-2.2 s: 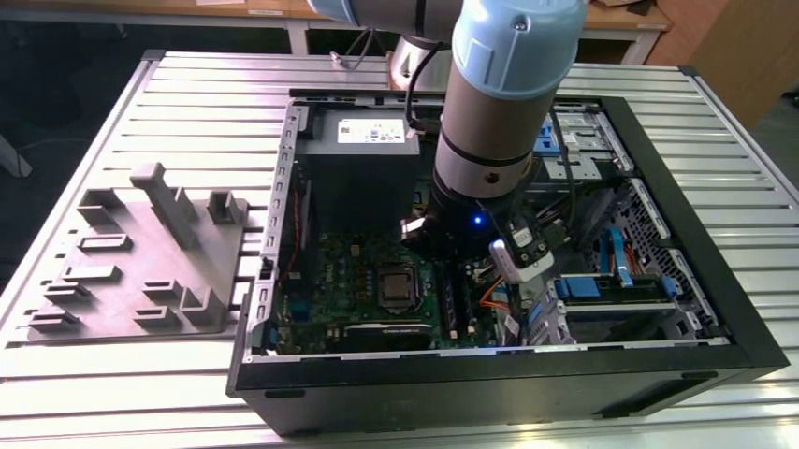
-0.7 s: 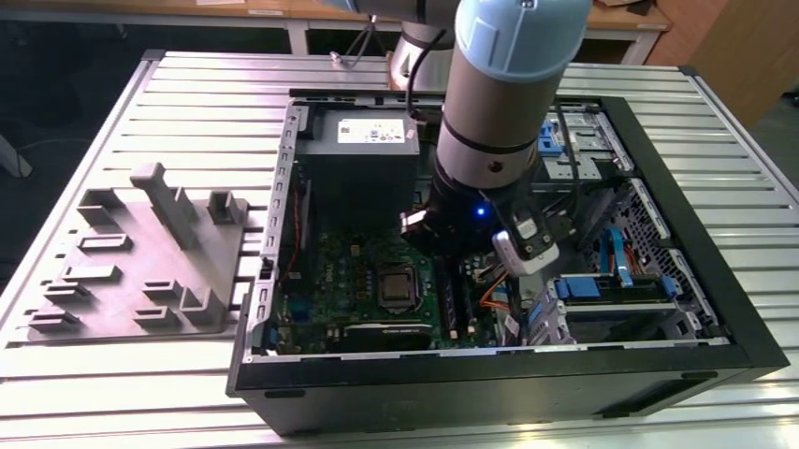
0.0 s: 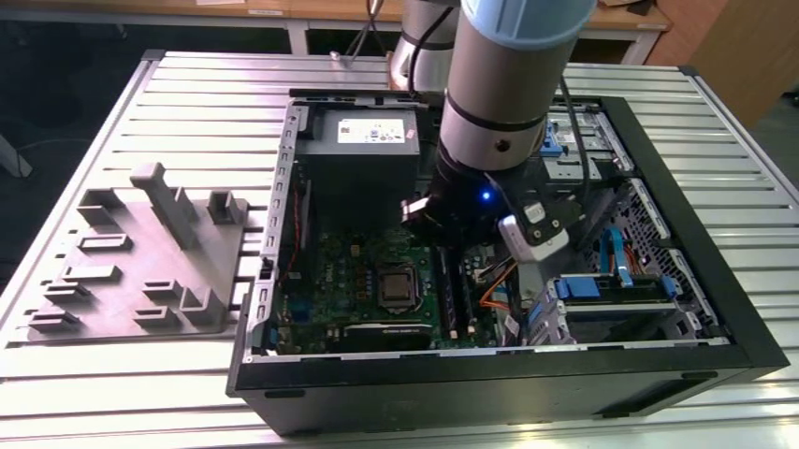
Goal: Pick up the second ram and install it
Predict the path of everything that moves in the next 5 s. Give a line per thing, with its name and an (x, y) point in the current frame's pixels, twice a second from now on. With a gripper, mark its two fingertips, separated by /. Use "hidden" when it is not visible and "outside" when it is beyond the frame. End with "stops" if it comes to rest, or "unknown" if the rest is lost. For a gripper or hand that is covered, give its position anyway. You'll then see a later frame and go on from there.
gripper: (459, 265)/(452, 265) (460, 263)/(453, 263) (460, 263)/(453, 263) (456, 263)/(456, 263) (457, 264)/(456, 264) (457, 264)/(456, 264) (456, 263)/(456, 263) (456, 259)/(456, 259) (455, 253)/(455, 253) (454, 247)/(454, 248) (453, 244)/(453, 244)

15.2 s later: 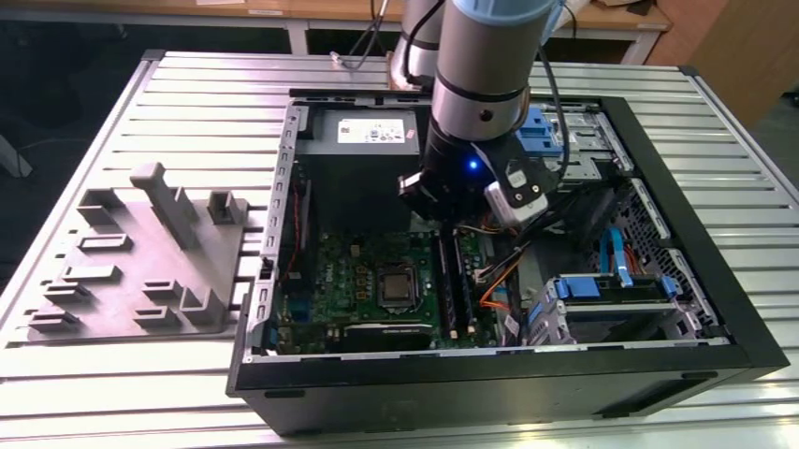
gripper: (449, 240)/(448, 240) (450, 247)/(450, 247) (451, 256)/(451, 256) (453, 266)/(453, 266) (455, 278)/(454, 278) (456, 288)/(456, 288) (457, 295)/(457, 295) (458, 300)/(458, 300) (461, 303)/(461, 303) stops

